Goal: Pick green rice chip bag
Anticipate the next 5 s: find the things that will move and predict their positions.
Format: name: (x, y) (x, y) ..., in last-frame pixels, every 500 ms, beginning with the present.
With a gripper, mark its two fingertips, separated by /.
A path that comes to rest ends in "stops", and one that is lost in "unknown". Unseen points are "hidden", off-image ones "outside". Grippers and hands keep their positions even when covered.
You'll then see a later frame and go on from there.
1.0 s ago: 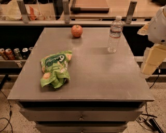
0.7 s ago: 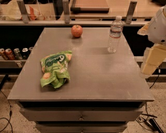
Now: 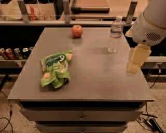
robot gripper: (130, 75)/(127, 36) (116, 74)/(115, 37) (110, 73)/(110, 38) (95, 72)/(100, 39) (80, 70)/(91, 41) (66, 69)/(83, 43) (54, 70)/(77, 48) (47, 71)/(72, 50) (44, 72)/(70, 53) (48, 73)/(70, 58) (52, 73)/(70, 60)

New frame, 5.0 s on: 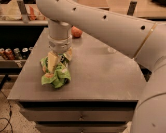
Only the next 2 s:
green rice chip bag: (56, 69) (58, 66) (64, 61) (65, 55) (64, 50)
robot gripper: (52, 73)/(70, 60) (56, 67)/(68, 58) (64, 58)/(68, 53) (64, 53)/(68, 48) (63, 47)/(67, 42)

